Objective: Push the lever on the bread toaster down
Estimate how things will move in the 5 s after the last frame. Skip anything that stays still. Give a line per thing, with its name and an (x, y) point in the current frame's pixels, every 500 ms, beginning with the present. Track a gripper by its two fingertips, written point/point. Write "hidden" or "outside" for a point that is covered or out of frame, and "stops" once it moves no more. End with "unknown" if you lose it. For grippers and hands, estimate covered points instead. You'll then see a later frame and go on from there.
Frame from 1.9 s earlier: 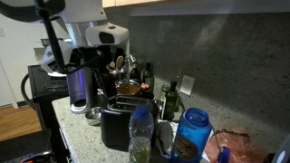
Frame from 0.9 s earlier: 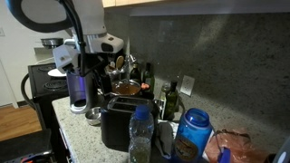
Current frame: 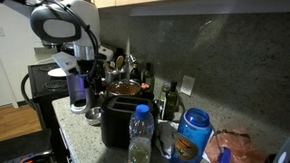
gripper: (97, 98)/(88, 88) (92, 101)/(82, 93) (96, 103)/(84, 103) (109, 107)/(97, 112) (115, 105)/(105, 111) (111, 96)/(104, 102) (108, 93)/(102, 102) (107, 100)/(101, 109) (107, 99)/(101, 108) (105, 101)/(98, 111) (105, 104)/(99, 112)

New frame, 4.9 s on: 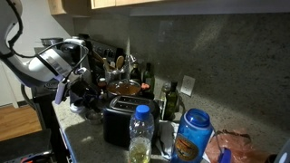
gripper: (105, 103)/(99, 112) (105, 107)/(102, 111) (104, 108)/(103, 110) (104, 108)/(103, 110) (103, 109)/(102, 110) (103, 110)/(102, 111) (103, 112)/(102, 113) (102, 112)/(101, 113) (101, 113)/(99, 114) (98, 115)/(96, 116) (97, 115)/(95, 116)

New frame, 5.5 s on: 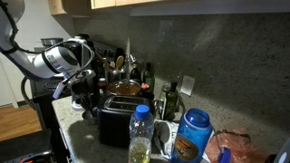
gripper: (97, 115)/(95, 116) (97, 116)/(95, 117) (98, 119)/(96, 120) (98, 119)/(96, 120) (98, 119)/(97, 120) (98, 119)/(97, 120) (98, 117)/(93, 120) (100, 115)/(91, 118) (100, 114)/(92, 116) (101, 112)/(91, 110) (101, 106)/(91, 102)

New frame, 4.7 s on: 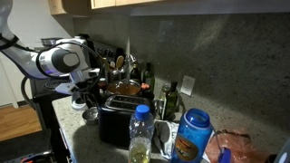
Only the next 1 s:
gripper: (100, 110)/(91, 107) (102, 102)/(92, 97) (99, 95)/(89, 90)

